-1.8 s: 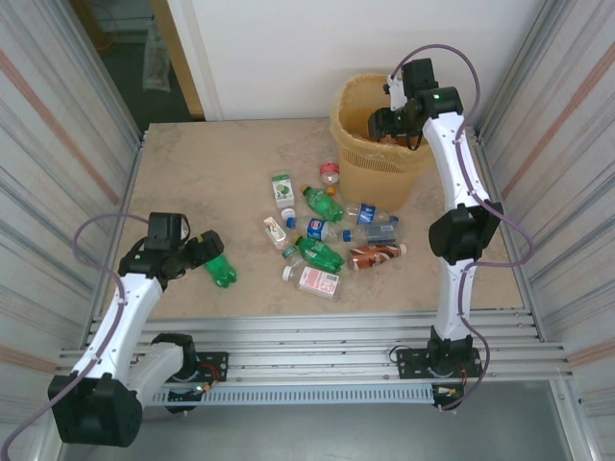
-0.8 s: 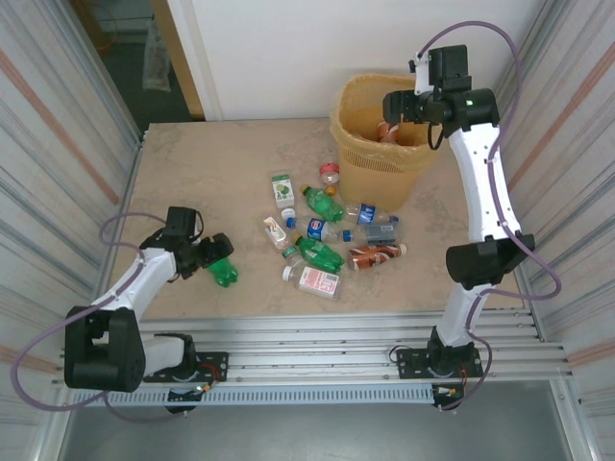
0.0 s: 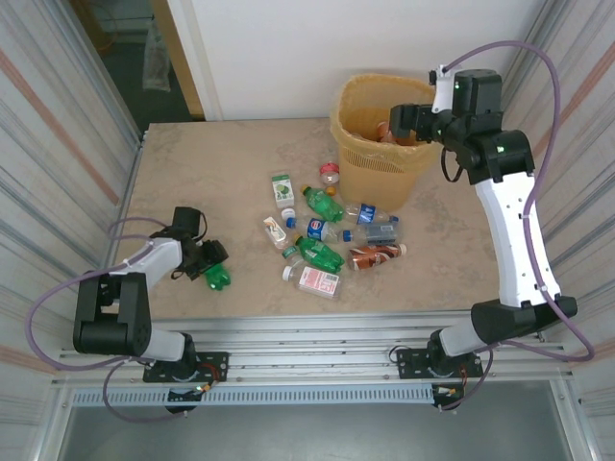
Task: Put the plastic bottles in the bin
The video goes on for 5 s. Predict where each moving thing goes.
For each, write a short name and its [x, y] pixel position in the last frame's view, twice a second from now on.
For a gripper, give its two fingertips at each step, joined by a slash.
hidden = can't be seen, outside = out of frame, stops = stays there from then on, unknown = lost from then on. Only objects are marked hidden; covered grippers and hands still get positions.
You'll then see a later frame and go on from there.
green bottle with yellow cap: [212, 267] [216, 245] [217, 219] [218, 196] [221, 181] [226, 176] [229, 174] [242, 166] [292, 134] [342, 102] [381, 80]
robot's left gripper: [206, 268]/[223, 258] [215, 257]/[230, 246] [213, 217]/[226, 207] [217, 196]/[228, 187] [223, 176]/[231, 167] [231, 173]/[238, 164] [238, 172]/[244, 163] [237, 174]/[247, 161] [228, 182]/[244, 171] [210, 190]/[232, 183] [206, 193]/[230, 186]
robot's right gripper: [399, 114]/[439, 112] [360, 144]/[398, 137] [326, 168]/[360, 159] [294, 180]/[319, 172] [254, 202]/[273, 195] [233, 200]/[246, 194] [226, 197]/[236, 192] [227, 195]/[236, 191] [248, 189]/[262, 185] [302, 143]/[321, 139] [365, 100]/[385, 100]

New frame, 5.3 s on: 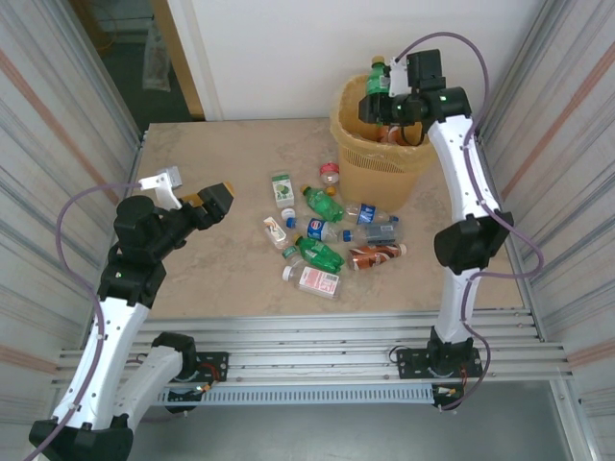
green bottle with yellow cap: [378, 90] [370, 109] [372, 130] [378, 135] stops
clear bottle with white and green labels: [283, 240] [283, 240] [283, 240] [283, 240] [283, 240] [282, 240] [282, 239] [275, 239] [265, 238] [255, 236] [246, 227]
robot's left gripper: [206, 193]/[230, 186] [206, 195]/[230, 188] [207, 196]/[232, 188] [222, 203]/[248, 195] [245, 230]/[276, 222] [256, 233]/[287, 226] [262, 237]/[292, 231] [257, 236]/[281, 229] [250, 238]/[271, 231] [245, 232]/[262, 226] [236, 210]/[252, 201]
robot's right gripper: [362, 111]/[381, 112] [359, 133]/[376, 133] [358, 126]/[386, 125] [381, 91]/[420, 88] [410, 132]/[452, 132] [412, 171]/[452, 173] [411, 180]/[450, 183] [407, 180]/[446, 185] [404, 181]/[442, 185] [387, 184]/[424, 185] [324, 196]/[357, 188]

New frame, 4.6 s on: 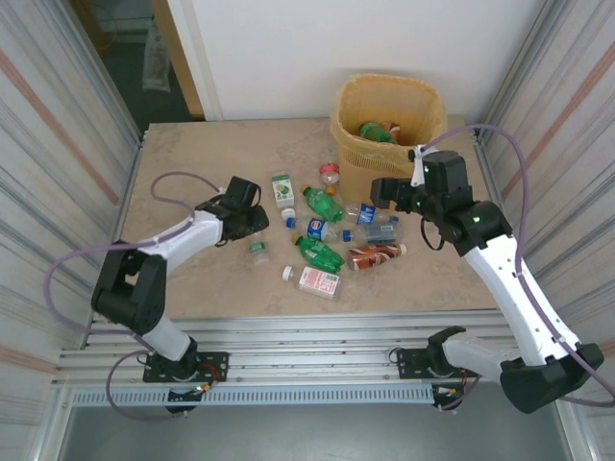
clear bottle with white and green labels: [253, 236] [245, 225] [240, 216] [240, 210] [240, 205] [277, 171] [340, 121] [399, 89] [410, 98] [403, 131] [398, 141]
robot's left gripper: [244, 227]/[261, 220] [235, 207]/[251, 199] [233, 201]/[248, 193] [232, 200]/[246, 191] [219, 204]/[244, 187] [191, 194]/[219, 184] [180, 202]/[211, 194] [183, 202]/[214, 194] [185, 204]/[217, 196] stops
robot's right gripper: [378, 186]/[415, 185] [311, 201]/[343, 193] [245, 231]/[270, 218] [235, 234]/[248, 227] [235, 229]/[244, 224] [263, 213]/[273, 209] [329, 144]/[341, 142] [392, 109]/[405, 111] [400, 120]/[413, 122] [398, 126]/[421, 129] [393, 121]/[420, 124]

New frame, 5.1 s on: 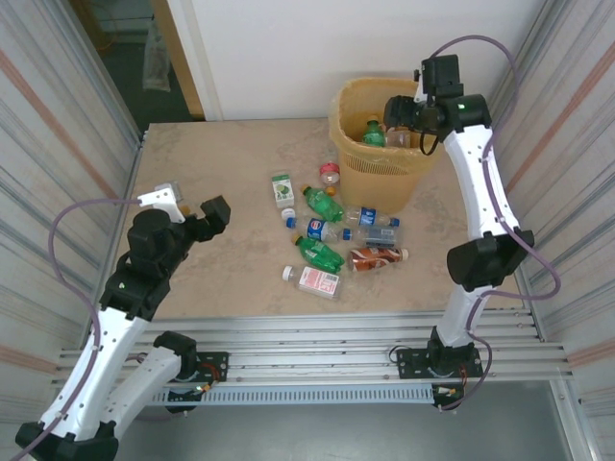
brown coffee bottle: [377, 257] [377, 257] [377, 257] [377, 257] [377, 257] [380, 257] [385, 259] [396, 266] [416, 255] [463, 175] [414, 88]
robot's left gripper: [189, 207]/[222, 199] [196, 211]/[228, 204] [202, 211]/[234, 204] [207, 213]/[239, 206] [208, 215]/[239, 207] stops
robot's right gripper: [393, 114]/[421, 119] [404, 126]/[442, 132] [402, 221]/[435, 239] [381, 247]/[407, 271] [359, 251]/[385, 272] [355, 249]/[380, 271] [366, 252]/[388, 271] [376, 263]/[391, 276] [401, 253]/[416, 265] [445, 175]/[465, 187] [398, 101]/[419, 105]

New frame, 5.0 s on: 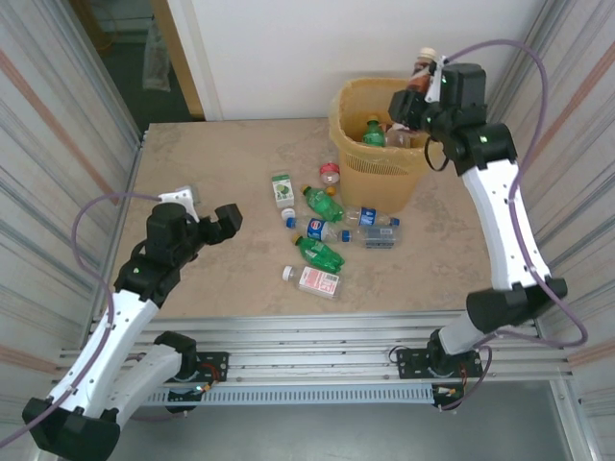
brown coffee bottle: [414, 88] [387, 108] [361, 128] [355, 134] stops
clear bottle with pink label: [313, 280] [313, 280] [313, 280] [313, 280] [313, 280] [313, 280] [313, 281] [313, 282] [311, 284] [308, 286] [308, 266]
robot's left gripper: [204, 217]/[235, 209] [201, 220]/[232, 211] [201, 221]/[232, 212] [201, 221]/[232, 212] [203, 222]/[234, 213] [200, 225]/[230, 213] [197, 230]/[226, 216] [194, 233]/[223, 217] stops
robot's right gripper: [399, 101]/[419, 106] [364, 103]/[383, 105] [347, 121]/[370, 122] [354, 113]/[381, 113] [348, 143]/[383, 134] [316, 244]/[347, 223] [299, 287]/[323, 262] [300, 294]/[322, 270] [302, 294]/[323, 272] [302, 295]/[315, 280] [292, 280]/[306, 266]

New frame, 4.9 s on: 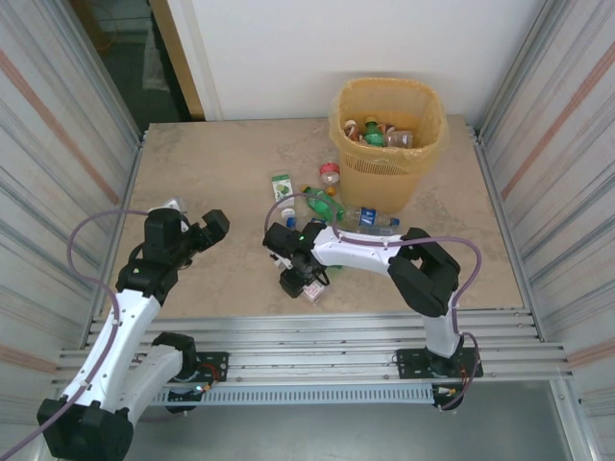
clear bottle with pink label: [303, 280] [330, 208] [358, 153] [386, 124] [400, 111] [394, 123] [388, 135] stops
robot's left gripper: [194, 234]/[221, 218] [192, 234]/[220, 218] [193, 234]/[221, 218] [193, 234]/[220, 217] [194, 234]/[221, 218] [194, 234]/[221, 218] [194, 236]/[221, 219] [194, 235]/[221, 219] [195, 235]/[222, 219] [209, 223]/[236, 207] [249, 195]/[278, 186]
robot's right gripper: [295, 287]/[308, 272] [300, 222]/[319, 210] [351, 137]/[375, 132] [395, 86]/[419, 87] [388, 113]/[410, 113] [385, 133]/[406, 133] [381, 132]/[411, 132] [384, 110]/[420, 110] [385, 140]/[427, 137] [409, 189]/[449, 194] [416, 206]/[455, 216]

